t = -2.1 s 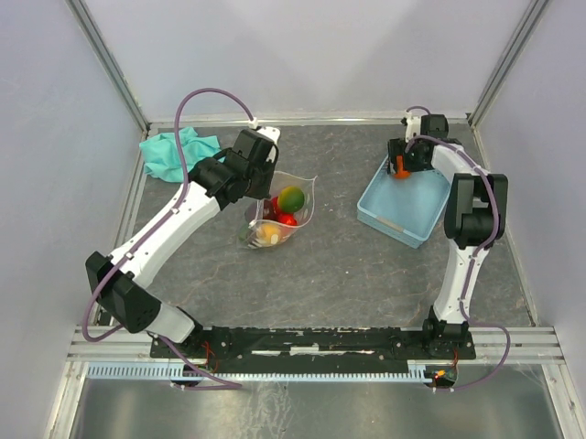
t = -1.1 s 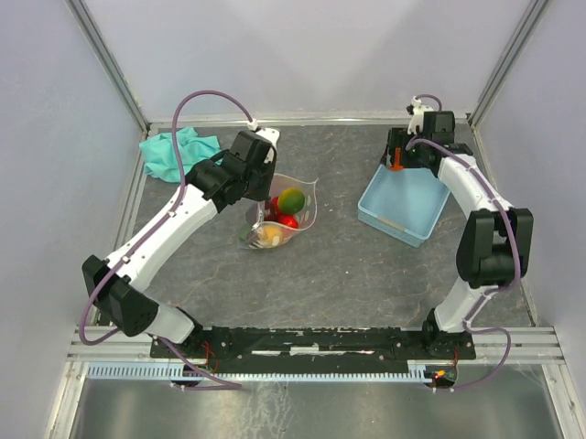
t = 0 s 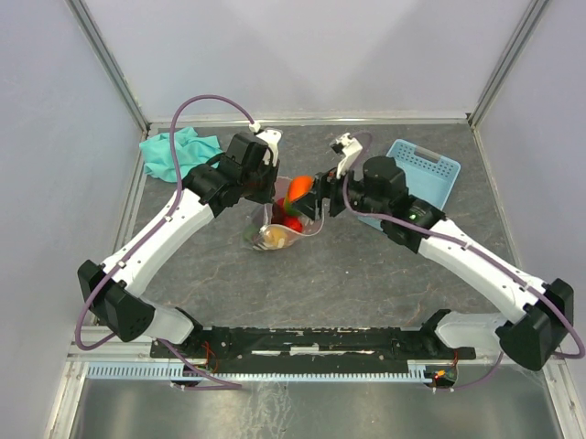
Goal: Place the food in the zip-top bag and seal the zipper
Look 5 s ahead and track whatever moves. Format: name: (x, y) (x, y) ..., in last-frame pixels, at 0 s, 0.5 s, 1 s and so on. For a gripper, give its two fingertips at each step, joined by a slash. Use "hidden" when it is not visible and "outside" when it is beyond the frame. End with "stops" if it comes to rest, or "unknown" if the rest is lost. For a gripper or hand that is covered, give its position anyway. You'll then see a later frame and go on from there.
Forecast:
orange: (302, 191) (297, 201) (300, 218) (299, 222) (300, 223) (309, 220) (318, 218) (319, 217) (319, 217) (318, 219) (312, 226)
clear zip-top bag with white dots: (284, 215) (283, 216) (285, 216) (286, 215) (287, 214) (297, 210) (308, 205) (309, 206) (309, 206) (308, 208) (306, 218)
green-yellow mango: (295, 203) hidden (295, 198) (296, 199) (299, 199) (315, 198) (330, 198) (331, 196) (331, 196) (331, 199) (328, 211)
red apple: (291, 225) (292, 227) (292, 229) (292, 230) (294, 230) (305, 230) (317, 230) (319, 229) (320, 229) (319, 230) (316, 241)
yellow peach: (275, 237) (279, 235) (275, 236) (274, 236) (274, 235) (284, 232) (294, 230) (296, 230) (296, 229) (294, 229) (286, 235)
dark purple fruit: (277, 212) (278, 211) (277, 211) (277, 212) (279, 212) (290, 208) (302, 206) (302, 206) (303, 206) (303, 209) (297, 219)
robot's left gripper: (274, 193)/(274, 193) (276, 193)/(276, 193) (277, 193)/(277, 193) (276, 193)/(277, 193) (277, 193)/(277, 193) (283, 194)/(285, 195) (262, 190)/(286, 199) (254, 209)/(280, 219) (271, 209)/(279, 213) (272, 210)/(272, 210) (267, 211)/(267, 211)
robot's right gripper: (294, 202)/(313, 190) (288, 211)/(309, 200) (288, 211)/(311, 197) (316, 199)/(341, 191) (319, 210)/(327, 209) (328, 205)/(328, 205) (335, 196)/(335, 196) (337, 196)/(337, 196) (336, 194)/(336, 194) (343, 190)/(343, 190) (343, 186)/(354, 185)

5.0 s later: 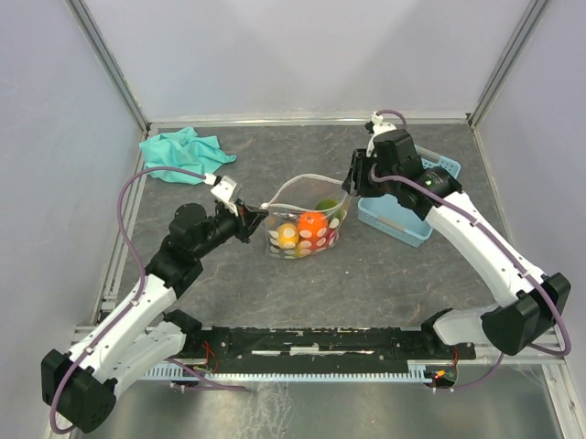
orange: (312, 226) (306, 230) (306, 230) (305, 230) (310, 227) (309, 229) (308, 230) (308, 230) (307, 230) (304, 229) (299, 223)
green-yellow mango: (328, 210) (324, 218) (323, 218) (322, 219) (331, 223) (331, 225) (332, 228) (332, 228) (332, 229) (328, 228) (324, 223)
red apple: (316, 241) (311, 242) (311, 242) (311, 242) (312, 247) (310, 247) (310, 248) (310, 248) (310, 248) (306, 247) (302, 243)
yellow peach: (287, 235) (278, 234) (277, 234) (277, 234) (282, 236) (280, 236) (280, 236) (280, 236) (280, 236) (275, 234) (272, 228)
robot's left gripper: (267, 211)/(267, 211) (265, 209)/(265, 209) (265, 209)/(265, 209) (264, 209)/(265, 209) (260, 207)/(260, 207) (263, 207)/(263, 208) (265, 207)/(265, 207) (266, 208)/(266, 208) (266, 208)/(266, 208) (256, 202)/(257, 202) (244, 196)/(244, 196)
robot's right gripper: (343, 185)/(355, 185) (347, 202)/(363, 174) (348, 225)/(352, 197) (347, 214)/(348, 205) (363, 210)/(363, 210) (356, 213)/(361, 199) (295, 213)/(297, 194) (267, 211)/(267, 198) (262, 205)/(262, 203) (279, 201)/(279, 201) (328, 201)/(328, 201)

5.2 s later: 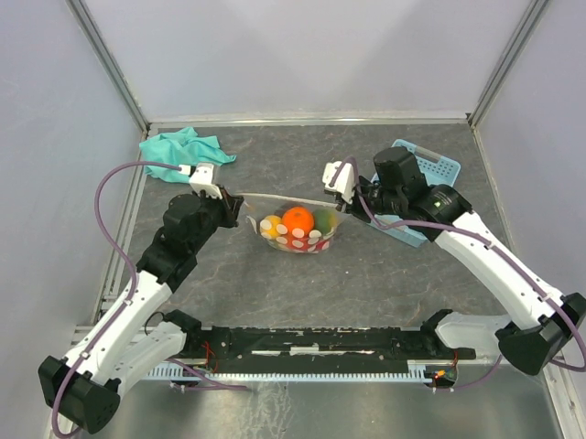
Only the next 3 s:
orange: (298, 221) (315, 226) (308, 199) (306, 195) (301, 234) stops
clear zip-top bag with white dots: (295, 222) (310, 228) (303, 201) (301, 196) (298, 228) stops
green-yellow mango: (323, 221) (340, 231) (330, 191) (325, 188) (307, 200) stops
red apple: (301, 241) (318, 249) (318, 218) (320, 201) (333, 206) stops
yellow peach: (271, 227) (287, 233) (290, 217) (290, 201) (283, 221) stops
robot's left gripper: (241, 197)/(241, 197) (234, 200)/(234, 200) (216, 170)/(240, 165) (199, 192)/(230, 181) (183, 221)/(215, 209) (160, 239)/(189, 226) (158, 241)/(185, 229)
robot's right gripper: (338, 204)/(338, 204) (358, 208)/(358, 208) (329, 153)/(329, 153) (320, 199)/(320, 199) (325, 257)/(339, 230) (400, 225)/(436, 222) (433, 231)/(470, 239)

